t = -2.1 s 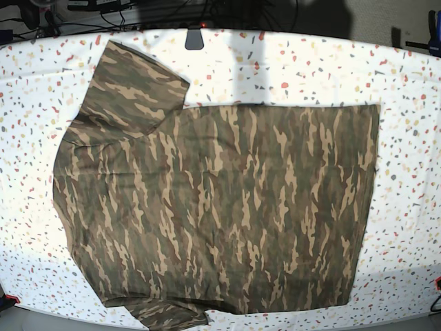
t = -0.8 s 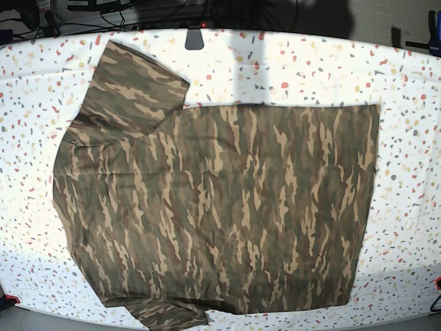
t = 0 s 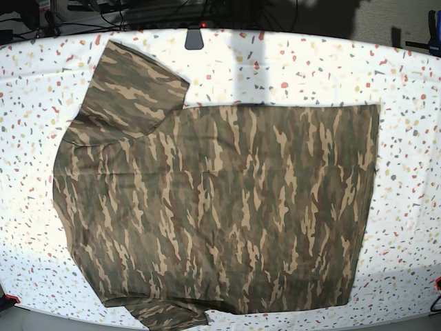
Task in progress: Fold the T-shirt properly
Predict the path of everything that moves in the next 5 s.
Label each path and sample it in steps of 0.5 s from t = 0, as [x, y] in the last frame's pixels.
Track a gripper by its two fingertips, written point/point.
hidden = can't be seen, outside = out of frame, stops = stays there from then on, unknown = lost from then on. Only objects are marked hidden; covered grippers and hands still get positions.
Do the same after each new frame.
robot's left gripper: outside [373, 0]/outside [373, 47]/[357, 41] [371, 93]/[354, 82] [373, 95]/[359, 79] [369, 94]/[353, 78] stops
robot's right gripper: [121, 3]/[108, 10] [110, 28]/[96, 37] [54, 87]/[38, 90] [77, 107]/[62, 111] [105, 58]/[100, 69] [93, 42]/[90, 54] [127, 36]/[118, 56] [135, 40]/[128, 59] [131, 33]/[125, 52] [124, 40]/[116, 58] [116, 49]/[108, 65]

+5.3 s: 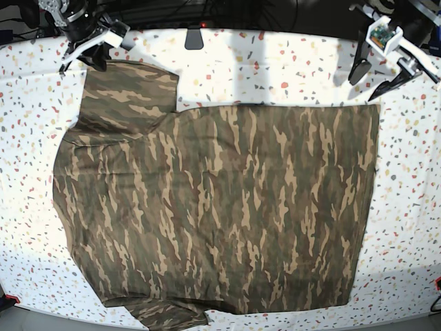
camouflage T-shirt: [207, 198] [207, 198] [207, 198] [207, 198] [207, 198] [207, 198] [207, 201] [206, 212] [206, 223] [207, 229] [209, 235]
robot's left gripper: [369, 95]/[353, 79] [370, 111]/[353, 93] [345, 114]/[334, 97] [362, 109]/[354, 93] [354, 103]/[352, 99] [353, 101]/[353, 101] [357, 116]/[357, 115] [351, 153]/[351, 153] [355, 184]/[355, 183] [355, 187]/[354, 186] [343, 223]/[342, 222]
robot's right gripper: [112, 53]/[112, 54] [112, 54]/[112, 54] [112, 53]/[112, 54] [112, 53]/[112, 54] [114, 53]/[113, 54] [110, 65]/[109, 66] [102, 96]/[101, 96] [91, 127]/[91, 128] [90, 169]/[89, 169] [102, 195]/[101, 195] [97, 233]/[96, 234]

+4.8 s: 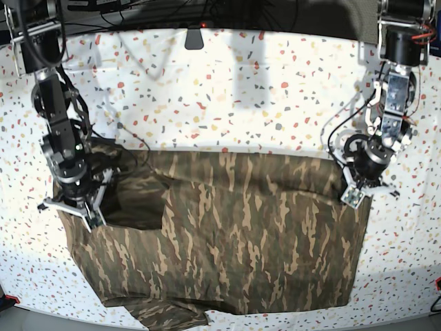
camouflage T-shirt: [208, 232] [209, 237] [209, 239] [209, 241] [209, 241] [209, 241] [209, 241] [209, 241] [209, 241] [210, 238] [212, 233]
robot's left gripper: [344, 199]/[344, 199] [344, 232]/[344, 232] [343, 210]/[342, 210] [348, 217]/[348, 217] [367, 226]/[355, 221] [369, 221]/[357, 216] [369, 220]/[357, 215] [342, 210]/[329, 210] [330, 190]/[317, 189] [331, 177]/[318, 176] [342, 156]/[329, 154]
robot's right gripper: [100, 218]/[99, 219] [108, 251]/[108, 251] [123, 263]/[122, 263] [138, 258]/[137, 258] [139, 258]/[138, 259] [142, 272]/[134, 276] [145, 296]/[121, 304] [140, 246]/[118, 250] [130, 207]/[109, 209] [130, 186]/[109, 189] [121, 166]/[101, 170]

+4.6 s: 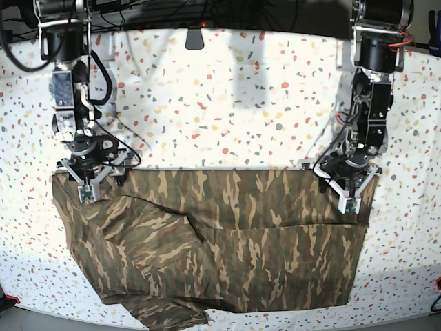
camouflage T-shirt: [210, 238] [212, 232] [214, 228] [214, 222] [214, 195] [214, 169] [214, 150] [214, 146] [214, 141] [215, 132] [215, 133]
robot's left gripper: [332, 175]/[319, 174] [344, 154]/[331, 152] [345, 154]/[332, 152] [346, 148]/[333, 145] [346, 108]/[332, 104] [345, 79]/[331, 74] [343, 58]/[329, 53] [344, 55]/[330, 49] [344, 52]/[330, 46] [351, 50]/[337, 43] [353, 76]/[339, 69]
robot's right gripper: [126, 179]/[106, 183] [122, 166]/[101, 170] [126, 213]/[105, 216] [131, 174]/[110, 178] [137, 139]/[116, 145] [118, 111]/[96, 118] [105, 80]/[83, 87] [92, 84]/[70, 90] [108, 74]/[86, 81] stops

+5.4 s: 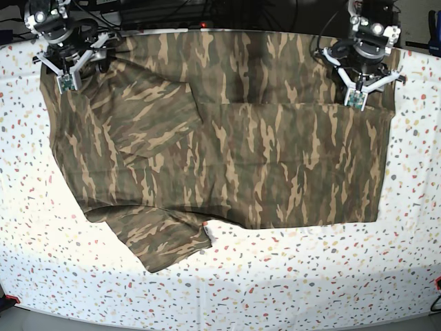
robot's left gripper: [353, 84]/[339, 79] [356, 90]/[342, 85] [354, 147]/[337, 140] [363, 234]/[346, 229] [366, 276]/[350, 274] [384, 256]/[367, 256] [374, 213]/[359, 216] [359, 212]/[351, 213] [351, 212]/[345, 213] [348, 215]/[347, 216] [347, 213]/[346, 213]
robot's right gripper: [106, 73]/[83, 81] [106, 106]/[81, 114] [105, 146]/[79, 154] [98, 214]/[71, 219] [96, 218]/[69, 222] [102, 211]/[75, 218] [106, 211]/[79, 217] [106, 210]/[79, 216] [106, 212]/[79, 218] [86, 242]/[65, 242] [100, 249]/[83, 247]

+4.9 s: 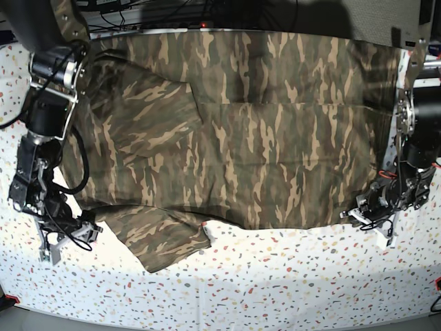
camouflage T-shirt: [215, 134] [215, 134] [215, 134] [215, 134] [215, 134] [215, 134] [215, 134] [215, 133] [215, 129] [216, 118] [216, 115]
robot's left gripper: [347, 213]/[346, 213] [347, 213]/[346, 213] [347, 213]/[346, 213] [347, 213]/[346, 213] [347, 213]/[346, 213] [347, 213]/[346, 213] [345, 216]/[344, 216] [338, 223]/[337, 223] [351, 209]/[350, 209] [354, 189]/[353, 189] [382, 163]/[381, 162]
robot's right gripper: [98, 245]/[80, 242] [95, 235]/[77, 237] [107, 215]/[90, 216] [110, 220]/[94, 220] [118, 221]/[103, 221] [115, 224]/[115, 224] [103, 233]/[103, 233] [90, 227]/[89, 227] [87, 198]/[86, 198] [64, 180]/[63, 180] [69, 159]/[68, 160]

